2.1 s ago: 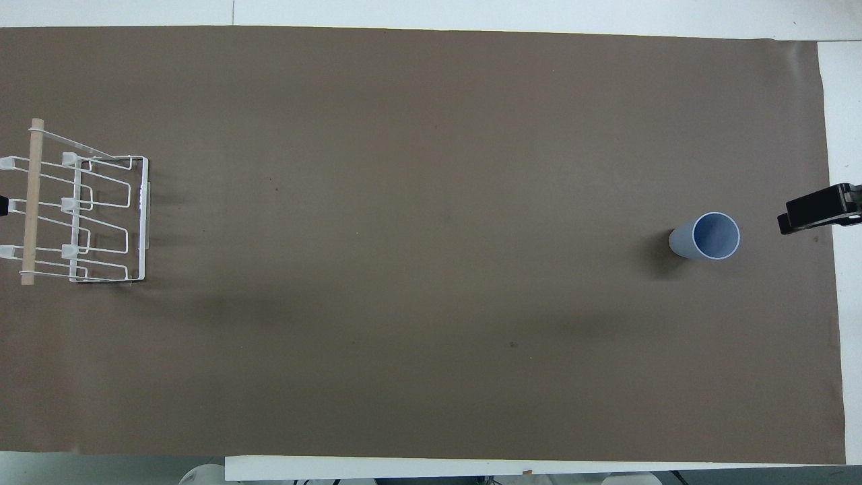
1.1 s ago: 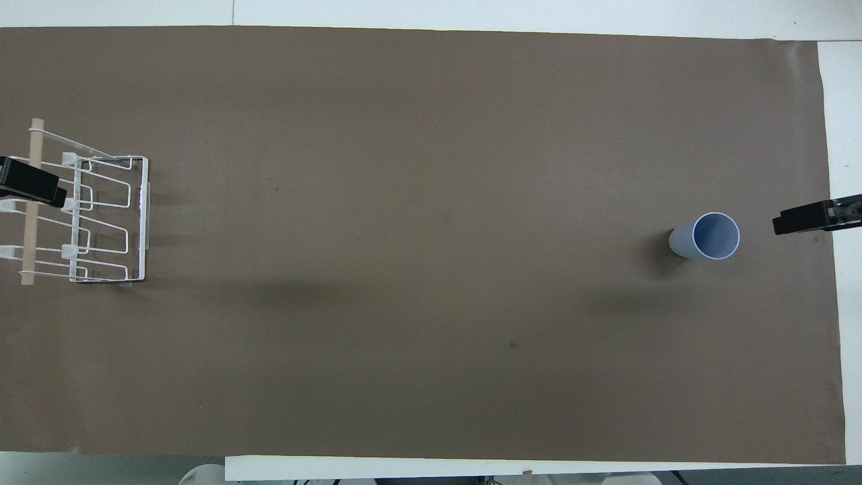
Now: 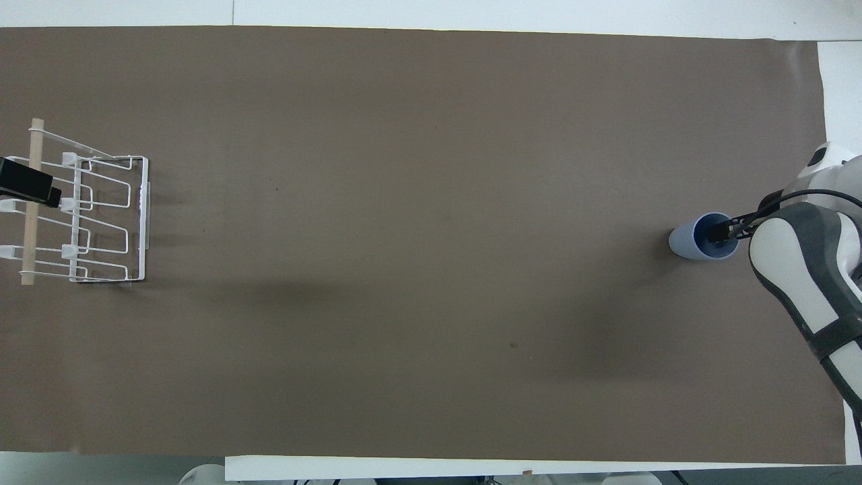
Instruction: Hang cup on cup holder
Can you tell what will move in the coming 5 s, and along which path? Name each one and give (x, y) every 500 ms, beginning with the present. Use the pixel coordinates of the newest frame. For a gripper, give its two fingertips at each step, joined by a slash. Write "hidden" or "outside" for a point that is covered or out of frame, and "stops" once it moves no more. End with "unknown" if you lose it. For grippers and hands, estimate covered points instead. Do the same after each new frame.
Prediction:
blue plastic cup: (706, 236) (702, 236) (653, 221) (542, 202) (438, 197) (366, 200) (339, 212) (322, 221) (325, 220) (320, 217) (257, 196)
robot's left gripper: (50, 197)/outside (50, 197)/outside (50, 197)/outside (53, 197)/outside (73, 190)/outside (176, 166)/(131, 234) (275, 181)/(261, 263) (320, 184)/(315, 260) (325, 195)/(323, 252) (327, 196)/(325, 253) (250, 164)/(252, 220)
robot's right gripper: (746, 226)/(708, 234) (721, 231)/(718, 232) (686, 223)/(685, 223) (576, 205)/(574, 205) (434, 198)/(432, 197) (393, 214)/(392, 213) (369, 227)/(367, 226) (346, 234)/(344, 233) (348, 234)/(347, 233) (356, 230)/(343, 220) (465, 176)/(435, 150)

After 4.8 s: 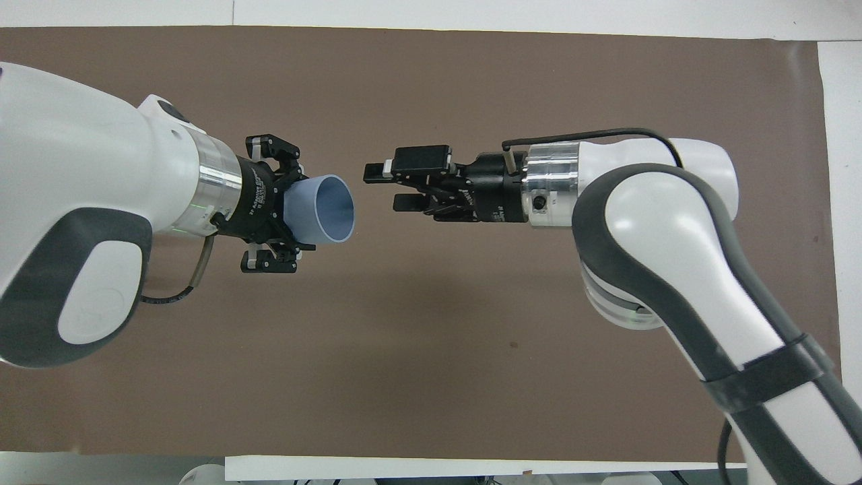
blue plastic cup: (311, 210) (201, 182) hidden (55, 129) (44, 131) (41, 142) (50, 148) hidden hidden (97, 172) (97, 172)
robot's left gripper: (306, 185)/(305, 241) (170, 157)/(167, 210) (88, 129)/(69, 173) (65, 117)/(40, 157) (44, 114)/(19, 154) (28, 120)/(6, 160) (52, 132)/(31, 173) (61, 117)/(38, 167) (85, 121)/(56, 166) (87, 122)/(31, 159) (101, 150)/(29, 172)
robot's right gripper: (398, 200)/(373, 175) (572, 157)/(534, 142) (745, 171)/(685, 173) outside/(810, 212) outside/(802, 219) outside/(819, 228) stops

